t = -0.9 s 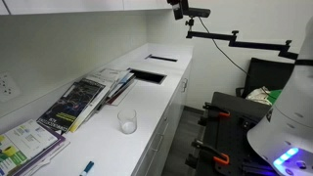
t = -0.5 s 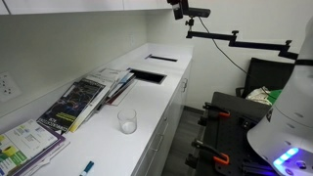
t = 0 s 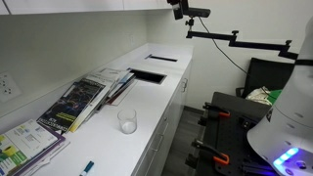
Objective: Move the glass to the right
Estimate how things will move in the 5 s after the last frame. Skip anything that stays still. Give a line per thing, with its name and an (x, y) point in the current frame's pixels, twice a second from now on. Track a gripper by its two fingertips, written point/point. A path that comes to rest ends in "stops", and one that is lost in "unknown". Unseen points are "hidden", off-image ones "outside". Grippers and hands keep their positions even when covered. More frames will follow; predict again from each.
clear drinking glass: (128, 121) (128, 121) (128, 121) (128, 121) (128, 121) (128, 121) (128, 121) (127, 120) (127, 116) (135, 108) (136, 104)
gripper: (184, 11)/(178, 19) (178, 35)/(172, 41) (158, 69)/(146, 75) (146, 94)/(131, 103) (139, 98)/(124, 107) (142, 100)/(128, 109) (141, 105)/(128, 114) (137, 113)/(130, 118) (133, 114)/(132, 115) (140, 106)/(140, 106) (149, 101)/(148, 102)

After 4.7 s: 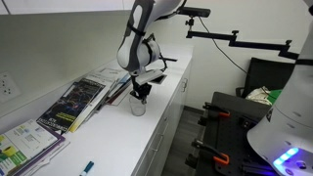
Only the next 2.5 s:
clear drinking glass: (138, 105) (135, 104) (132, 102) (129, 102) (126, 103) (125, 104)
gripper: (144, 103)/(144, 104) (149, 101)/(148, 101) (144, 100)/(144, 101) (136, 101)/(135, 102) (134, 103)/(133, 103) (134, 102)/(126, 104)

